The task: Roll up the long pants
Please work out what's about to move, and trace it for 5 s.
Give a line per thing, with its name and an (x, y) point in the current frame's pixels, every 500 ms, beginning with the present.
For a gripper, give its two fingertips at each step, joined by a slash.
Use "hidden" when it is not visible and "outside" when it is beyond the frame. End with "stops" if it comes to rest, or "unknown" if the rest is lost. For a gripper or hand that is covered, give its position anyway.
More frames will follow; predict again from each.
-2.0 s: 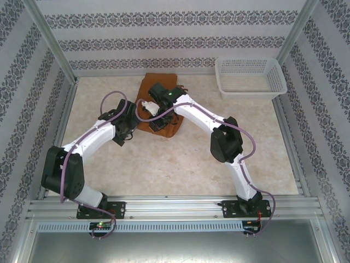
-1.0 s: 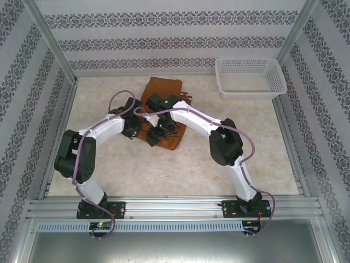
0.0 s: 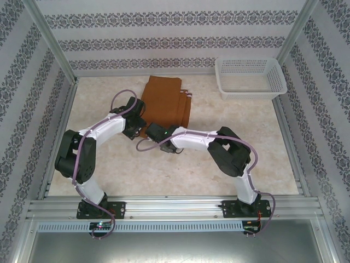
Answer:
brown long pants: (166, 107) (165, 113) (164, 118) (165, 119) (166, 116) (165, 116) (164, 122) (163, 126) stops
robot's left gripper: (134, 134)/(141, 126) (131, 135)/(143, 120) (141, 131)/(143, 128) (142, 132)/(144, 129) (142, 132)/(144, 129) (136, 136)/(149, 122) (136, 135)/(149, 121) (129, 129)/(142, 114) (126, 142)/(139, 128) (129, 134)/(142, 120) (134, 130)/(146, 116)
robot's right gripper: (174, 141)/(174, 139) (168, 142)/(169, 141) (163, 153)/(169, 149) (160, 154)/(167, 142) (162, 155)/(167, 142) (167, 145)/(168, 144) (162, 148)/(163, 147) (160, 150)/(161, 150) stops

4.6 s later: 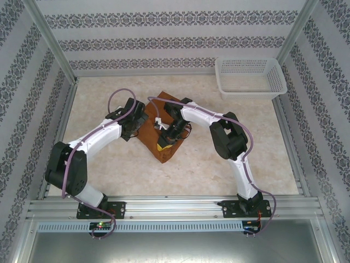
brown long pants: (164, 126) (164, 126) (164, 127) (165, 127) (166, 128) (166, 125) (167, 118) (165, 119) (163, 126) (166, 128) (170, 127)
robot's left gripper: (129, 132)/(141, 118) (136, 131)/(148, 117) (140, 130)/(146, 125) (142, 129)/(143, 128) (142, 129)/(144, 128) (143, 130)/(144, 129) (145, 129)/(146, 128) (135, 133)/(149, 120) (135, 132)/(149, 118) (139, 131)/(149, 122) (149, 129)/(150, 127)
robot's right gripper: (161, 150)/(162, 150) (161, 150)/(162, 150) (162, 151)/(163, 151) (166, 153)/(180, 145) (156, 138)/(170, 123) (156, 161)/(161, 145) (169, 146)/(171, 142) (171, 143)/(172, 141) (161, 146)/(164, 144) (159, 145)/(161, 145) (162, 150)/(174, 142)

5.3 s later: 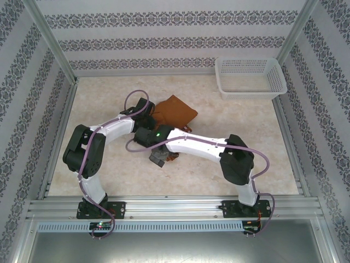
brown long pants: (171, 126) (171, 126) (172, 124) (172, 124) (172, 123) (172, 123) (173, 128) (176, 133) (178, 131) (180, 130) (181, 130)
robot's left gripper: (150, 128)/(151, 127) (150, 128)/(151, 127) (150, 128)/(152, 127) (150, 128)/(152, 126) (148, 130)/(156, 123) (143, 132)/(156, 118) (144, 130)/(157, 117) (154, 129)/(157, 127) (161, 128)/(164, 125) (160, 128)/(163, 124) (163, 126)/(166, 123)
robot's right gripper: (162, 158)/(174, 141) (162, 154)/(167, 138) (158, 150)/(161, 135) (168, 146)/(170, 138) (172, 142)/(173, 140) (170, 142)/(172, 141) (162, 143)/(164, 143) (164, 147)/(166, 147) (163, 153)/(179, 141) (161, 150)/(175, 135) (160, 159)/(175, 146)

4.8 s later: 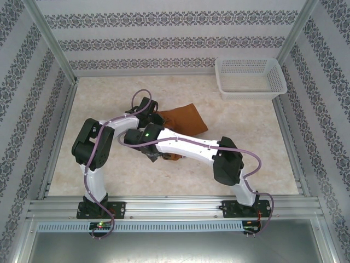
brown long pants: (180, 130) (182, 130) (183, 130) (184, 129) (188, 127) (195, 125) (187, 116) (172, 110) (174, 86) (191, 64) (233, 59)
robot's left gripper: (160, 128)/(163, 124) (164, 127)/(168, 124) (164, 128)/(168, 124) (164, 128)/(168, 124) (163, 123)/(166, 120) (117, 96)/(126, 78) (119, 115)/(128, 98) (120, 122)/(130, 106) (120, 125)/(130, 109) (121, 121)/(131, 106) (125, 118)/(135, 102)
robot's right gripper: (158, 152)/(174, 139) (161, 166)/(174, 151) (152, 153)/(163, 138) (172, 148)/(178, 134) (175, 143)/(180, 136) (183, 142)/(190, 136) (172, 123)/(178, 126) (166, 112)/(168, 118) (168, 94)/(168, 101) (194, 59)/(194, 66) (224, 55)/(227, 62)

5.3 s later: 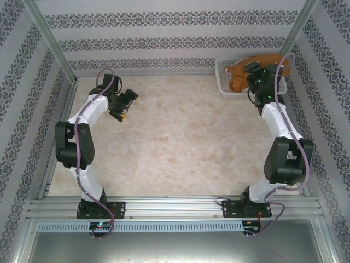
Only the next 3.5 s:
brown long pants: (257, 70) (254, 66) (253, 64) (251, 71) (251, 77) (252, 81) stops
robot's left gripper: (126, 115)/(136, 100) (129, 112)/(140, 98) (129, 110)/(140, 97) (129, 116)/(139, 103) (129, 117)/(139, 104) (130, 119)/(140, 106) (116, 105)/(130, 94) (97, 123)/(115, 118)
robot's right gripper: (248, 66)/(250, 74) (250, 59)/(251, 68) (245, 60)/(246, 69) (243, 71)/(245, 81) (244, 73)/(249, 90) (252, 58)/(260, 74) (217, 90)/(236, 94) (229, 123)/(248, 124)

